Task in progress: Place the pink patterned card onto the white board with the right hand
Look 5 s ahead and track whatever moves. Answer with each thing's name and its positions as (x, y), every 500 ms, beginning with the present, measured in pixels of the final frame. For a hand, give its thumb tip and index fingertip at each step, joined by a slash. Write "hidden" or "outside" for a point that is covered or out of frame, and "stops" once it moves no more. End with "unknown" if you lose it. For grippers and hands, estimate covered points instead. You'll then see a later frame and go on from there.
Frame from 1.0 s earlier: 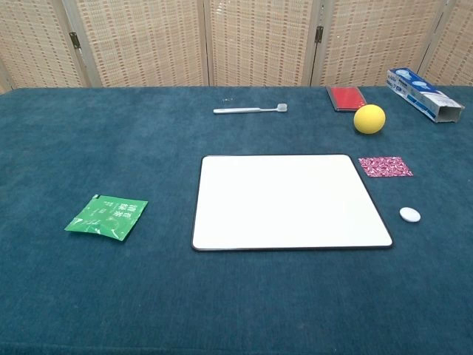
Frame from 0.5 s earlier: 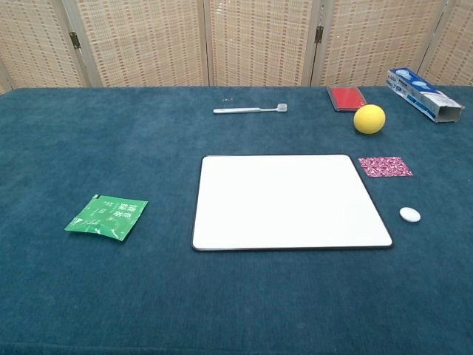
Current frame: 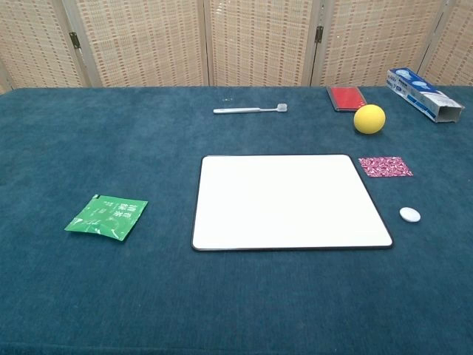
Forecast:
pink patterned card: (385, 166) (385, 166) (385, 166) (385, 166) (385, 166) (385, 168) (375, 153) (333, 170) (321, 183) stops
right robot hand: outside (457, 149)/(435, 120) (423, 166)/(401, 135) (407, 176)/(386, 146) (396, 179)/(378, 150) (392, 179)/(377, 156) (382, 165)/(367, 142) (342, 180)/(329, 159) (334, 188)/(305, 139) (421, 205)/(372, 146) (443, 227)/(409, 194)

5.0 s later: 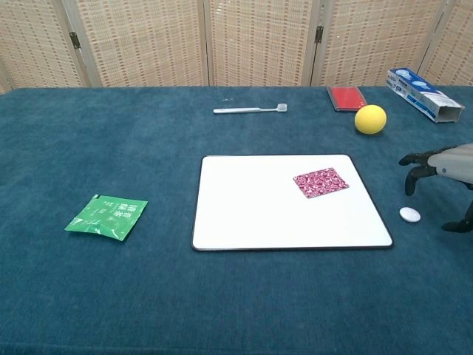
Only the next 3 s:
round white magnet: (410, 214) (410, 214) (410, 214) (409, 207) (372, 170) (332, 171) (326, 178)
right robot hand: (443, 227)/(409, 194) (422, 226)/(397, 201) (415, 225)/(396, 206) (410, 217)/(399, 201) (372, 178)/(364, 164) (333, 178)/(320, 158) (334, 178)/(304, 132)

